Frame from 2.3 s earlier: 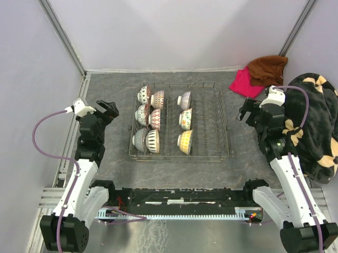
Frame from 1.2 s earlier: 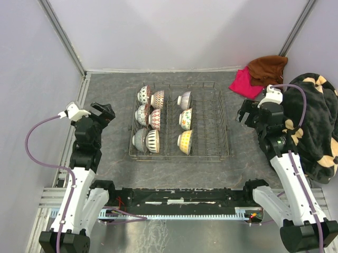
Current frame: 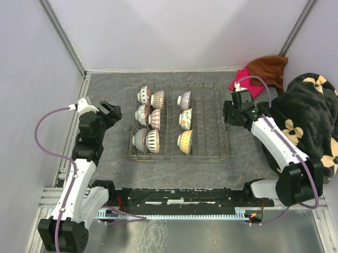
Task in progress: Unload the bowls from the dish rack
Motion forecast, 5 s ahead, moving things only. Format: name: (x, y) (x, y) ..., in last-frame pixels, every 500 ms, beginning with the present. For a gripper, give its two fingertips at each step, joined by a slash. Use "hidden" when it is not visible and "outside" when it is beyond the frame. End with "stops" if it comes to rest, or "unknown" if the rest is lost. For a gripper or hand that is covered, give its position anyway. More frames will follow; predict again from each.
wire dish rack: (180, 122) (180, 122) (180, 122) (178, 121) (168, 117) (160, 113) (157, 112) stops
yellow patterned bowl: (185, 142) (185, 142) (185, 142) (184, 142) (174, 137) (166, 133) (164, 131) stops
orange and green floral bowl: (186, 119) (186, 119) (186, 119) (185, 119) (175, 115) (167, 111) (164, 110) stops
purple pinstriped bowl: (185, 101) (185, 101) (185, 101) (184, 100) (175, 96) (167, 93) (164, 92) (162, 91) stops
white bowl with dark diamonds: (144, 95) (144, 95) (144, 95) (144, 94) (135, 91) (128, 88) (124, 88) (123, 88) (121, 89) stops
brown lattice bowl: (157, 100) (157, 100) (157, 100) (157, 99) (148, 95) (140, 93) (137, 92) (135, 92) stops
grey speckled bowl: (143, 114) (143, 114) (143, 114) (142, 114) (133, 110) (125, 107) (123, 107) (121, 107) stops
red diamond bowl: (155, 119) (155, 119) (155, 119) (154, 118) (145, 114) (137, 111) (135, 111) stops
plain grey bowl: (140, 140) (140, 140) (140, 140) (139, 139) (129, 135) (121, 131) (119, 131) (119, 131) (120, 132) stops
black and white striped bowl: (153, 141) (153, 141) (153, 141) (151, 141) (141, 136) (134, 132) stops
robot's left gripper: (106, 115)/(119, 107) (108, 116)/(122, 108) (109, 119)/(123, 111) (110, 121)/(123, 113) (105, 120)/(118, 111) (105, 121)/(118, 112) (104, 121)/(117, 112) (103, 121)/(117, 112) (103, 121)/(116, 112) (105, 123)/(118, 114) (106, 123)/(116, 117)
robot's right gripper: (224, 121)/(235, 122) (220, 118)/(228, 119) (221, 119)/(222, 119) (221, 120)/(222, 120) (210, 116)/(210, 116) (200, 110)/(201, 110) (198, 107)/(198, 107) (197, 107)/(198, 107) (198, 104)/(198, 104) stops

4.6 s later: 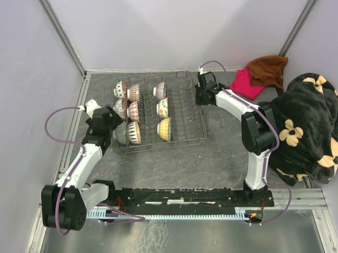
wire dish rack: (158, 111) (158, 111) (158, 111) (159, 112) (162, 119) stops
yellow patterned bowl: (165, 129) (165, 129) (165, 129) (167, 130) (169, 136) stops
orange and green floral bowl: (163, 108) (163, 108) (163, 108) (164, 108) (165, 115) stops
purple pinstriped bowl: (161, 91) (161, 91) (160, 91) (160, 92) (160, 98) stops
white bowl with dark diamonds: (120, 90) (120, 90) (120, 91) (119, 92) (119, 99) stops
brown lattice bowl: (134, 93) (134, 93) (133, 94) (133, 95) (134, 101) stops
grey speckled bowl: (121, 109) (121, 109) (121, 110) (121, 111) (122, 119) stops
red diamond bowl: (133, 112) (133, 112) (133, 112) (134, 113) (135, 121) stops
plain grey bowl: (120, 133) (121, 133) (121, 134) (122, 135) (124, 143) stops
black and white striped bowl: (134, 133) (134, 133) (134, 133) (135, 135) (137, 143) stops
robot's left gripper: (105, 124)/(117, 116) (106, 122)/(115, 117) (107, 119)/(113, 116) (112, 118)/(112, 118) (113, 127)/(114, 126) (109, 131)/(115, 127) (98, 129)/(110, 120) (95, 124)/(108, 114) stops
robot's right gripper: (198, 103)/(198, 103) (198, 103)/(198, 103) (198, 102)/(198, 102) (198, 102)/(198, 102) (200, 108)/(201, 108) (200, 109)/(203, 109) (203, 106)/(213, 107) (188, 117)/(197, 117) (169, 136)/(177, 134) (167, 138)/(172, 137) (167, 139)/(168, 139)

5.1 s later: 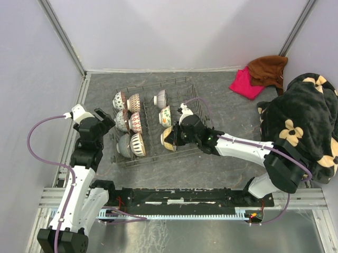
yellow patterned bowl: (168, 139) (171, 138) (184, 112) (206, 96) (231, 97) (232, 99) (234, 100) (235, 101) stops
robot's left gripper: (95, 125)/(108, 115) (95, 125)/(108, 115) (95, 125)/(108, 115) (97, 122)/(110, 113) (99, 119)/(113, 110) (103, 118)/(116, 110) stops
robot's right gripper: (167, 139)/(167, 139) (168, 138)/(168, 138) (170, 126)/(170, 126) (210, 86)/(210, 86) (224, 98)/(224, 98) (226, 96)/(226, 96) (226, 100)/(226, 100) (226, 105)/(226, 105) (227, 103)/(228, 103) (224, 103)/(235, 101) (190, 92)/(201, 92)

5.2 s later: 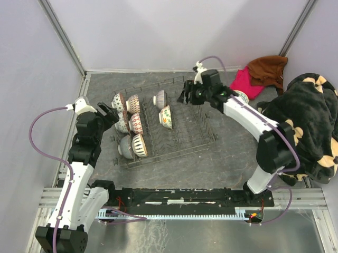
orange and green floral bowl: (166, 117) (166, 117) (166, 117) (165, 114) (175, 96) (206, 76) (234, 87) (237, 93) (238, 96) (238, 98) (238, 99)
robot's right gripper: (178, 101)/(188, 101) (164, 110)/(170, 112) (163, 115)/(164, 115) (161, 114)/(161, 114) (163, 99)/(163, 99) (205, 67)/(205, 67) (227, 87)/(227, 87) (232, 94)/(232, 94) (232, 98)/(232, 98) (230, 100)/(230, 100) (229, 100)/(232, 100)

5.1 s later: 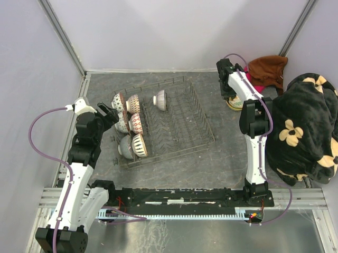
purple pinstriped bowl: (160, 100) (160, 100) (160, 100) (160, 100) (160, 100) (160, 100) (160, 100) (159, 99) (159, 94) (185, 89) (219, 91)
robot's right gripper: (229, 100)/(232, 100) (228, 100)/(236, 99) (229, 95)/(235, 95) (204, 88)/(212, 88) (171, 91)/(175, 92) (161, 93)/(165, 95) (161, 94)/(162, 95) (159, 94)/(159, 94) (160, 90)/(160, 90) (181, 70)/(181, 70) (220, 83)/(220, 83)

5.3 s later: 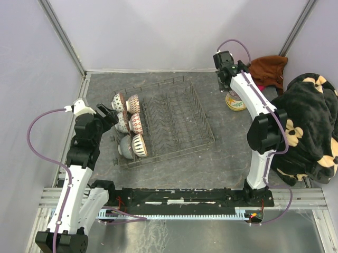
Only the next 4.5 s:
purple pinstriped bowl: (236, 91) (238, 94) (239, 97) (239, 98) (238, 98) (238, 98) hidden (238, 98) stops
robot's right gripper: (229, 90)/(229, 90) (231, 94)/(231, 94) (232, 96)/(232, 96) (231, 95)/(231, 95) (230, 96)/(230, 96) (227, 96)/(231, 95) (221, 91)/(231, 90) (174, 109)/(182, 108) (146, 141)/(152, 138) (140, 147)/(146, 145)

